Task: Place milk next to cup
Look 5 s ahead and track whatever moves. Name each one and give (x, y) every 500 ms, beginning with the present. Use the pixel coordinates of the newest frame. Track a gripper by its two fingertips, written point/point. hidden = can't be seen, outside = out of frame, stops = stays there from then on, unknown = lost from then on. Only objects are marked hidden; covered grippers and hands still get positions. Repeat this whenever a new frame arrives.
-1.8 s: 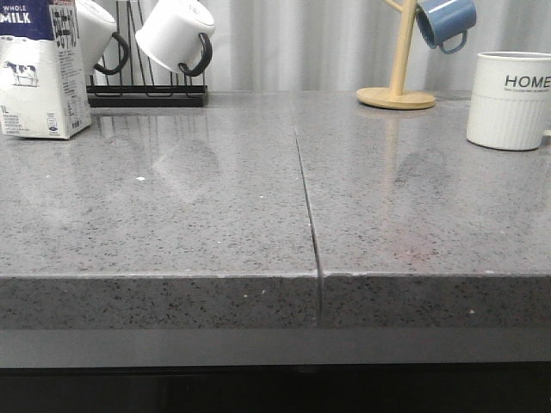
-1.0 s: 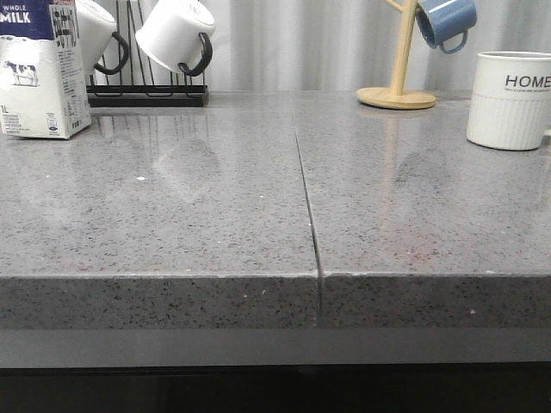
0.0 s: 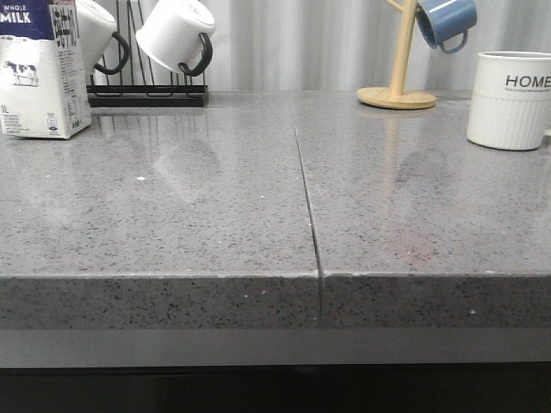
white HOME mug: (516, 101) (516, 101) (516, 101) (516, 101) (489, 91) (456, 79) (424, 66) (332, 73) (313, 102) (314, 112) (314, 112)
robot's right gripper: outside outside outside outside outside outside (456, 75)/(460, 75) (351, 85)/(355, 85) (348, 108)/(352, 108) (343, 109)/(357, 107) (354, 100)/(369, 99)

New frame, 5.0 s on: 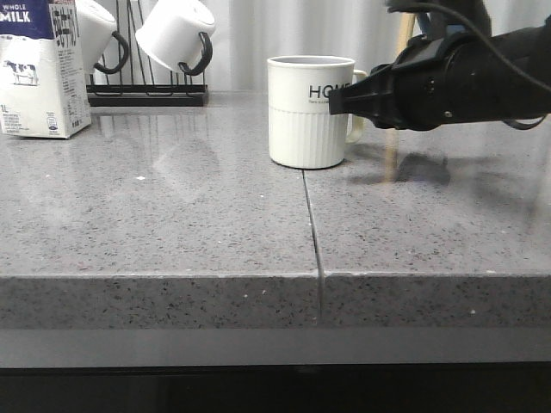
blue and white milk carton: (40, 65) (40, 65) (40, 65) (40, 65) (40, 65) (40, 65) (40, 65) (40, 65) (40, 65) (48, 59) (60, 50)
robot's left gripper: outside outside outside outside outside outside outside outside outside/(29, 43) (1, 55)/(52, 55) (8, 42)/(49, 41)
robot's right gripper: (354, 100)/(369, 99) (417, 50)/(421, 50) outside outside outside stops

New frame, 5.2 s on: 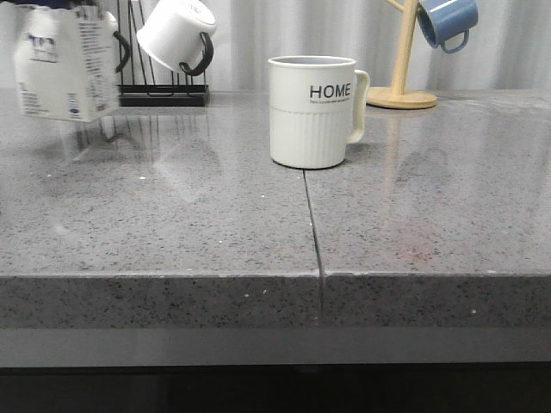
blue and white milk carton: (65, 46) (179, 34) (224, 76) (231, 77) stops
robot's left gripper: (33, 22)/(75, 20) outside (208, 47)/(250, 42) (200, 46)/(264, 39) (177, 18)/(235, 10) outside outside outside outside outside outside

